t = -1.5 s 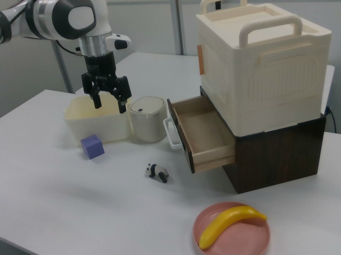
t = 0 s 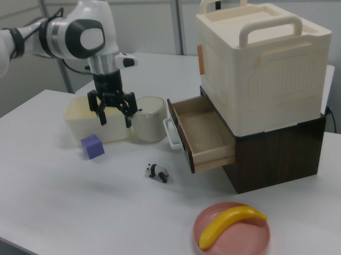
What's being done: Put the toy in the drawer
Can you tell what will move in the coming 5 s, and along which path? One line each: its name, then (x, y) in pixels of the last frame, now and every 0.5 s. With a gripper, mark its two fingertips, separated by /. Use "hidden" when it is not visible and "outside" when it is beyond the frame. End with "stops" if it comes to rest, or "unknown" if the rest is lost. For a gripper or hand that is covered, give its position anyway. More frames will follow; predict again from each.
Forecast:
panda toy: (157, 172) (157, 172) (157, 172) (158, 172) (158, 172) (153, 165) (148, 147) (167, 129) (186, 112) (197, 133) (201, 145)
gripper: (129, 127)/(106, 125) (154, 136)/(132, 145) (159, 149)/(143, 161) (162, 158)/(149, 171) (160, 167)/(148, 178) (158, 168)/(152, 174) (126, 138)/(119, 142) (143, 100)/(136, 105) (189, 98)/(182, 104) (199, 108)/(184, 118) (170, 98)/(148, 108)

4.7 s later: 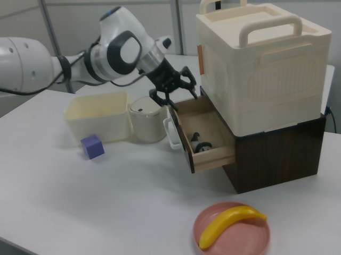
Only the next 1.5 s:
gripper: (196, 98)/(179, 110) (147, 103)/(123, 110) (108, 106)/(89, 102) (109, 113)/(90, 107)

